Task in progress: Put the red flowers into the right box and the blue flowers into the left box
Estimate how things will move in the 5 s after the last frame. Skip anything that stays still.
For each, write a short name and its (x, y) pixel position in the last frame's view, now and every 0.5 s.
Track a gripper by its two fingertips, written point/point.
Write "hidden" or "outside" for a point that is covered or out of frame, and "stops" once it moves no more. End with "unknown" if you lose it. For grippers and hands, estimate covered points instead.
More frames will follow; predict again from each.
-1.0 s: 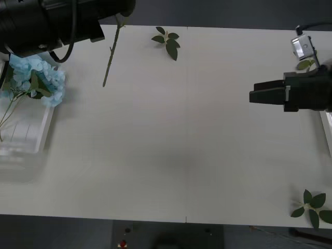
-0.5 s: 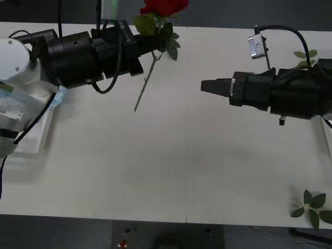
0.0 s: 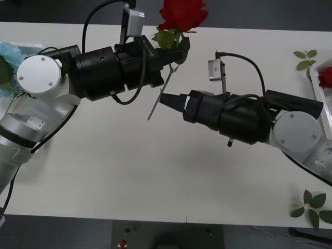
red rose with stem: (175, 50) (182, 52) (185, 52) (187, 52) (190, 51) (233, 42) (286, 43) (327, 86) hidden hidden hidden
robot's left gripper: (181, 50)/(181, 50) (186, 49)/(186, 49) (192, 53)/(192, 53) (192, 53)/(192, 53) (194, 55)/(190, 51) (202, 61)/(183, 44) (197, 57)/(179, 39) (130, 65)/(127, 43) (73, 136)/(78, 107) (62, 166)/(77, 138) (69, 170)/(83, 142)
robot's right gripper: (161, 96)/(178, 97) (148, 102)/(168, 96) (154, 98)/(175, 89) (159, 99)/(165, 96) (162, 96)/(163, 96) (180, 90)/(181, 90) (265, 60)/(266, 60) outside outside outside outside

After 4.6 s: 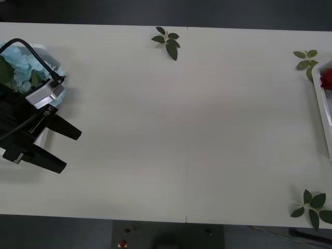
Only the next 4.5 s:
robot's left gripper: (63, 167)/(77, 138) (70, 172)/(83, 143) (80, 177)/(88, 149) (83, 173)/(92, 141) (88, 163)/(96, 128) (87, 167)/(96, 133) (87, 168)/(96, 133) (103, 155)/(101, 125) (103, 139)/(92, 114) (106, 155)/(98, 127)
robot's right gripper: outside outside outside (320, 70)/outside (293, 107)/(294, 76) (250, 129)/(249, 100) (262, 121)/(263, 91) (269, 120)/(269, 90) stops

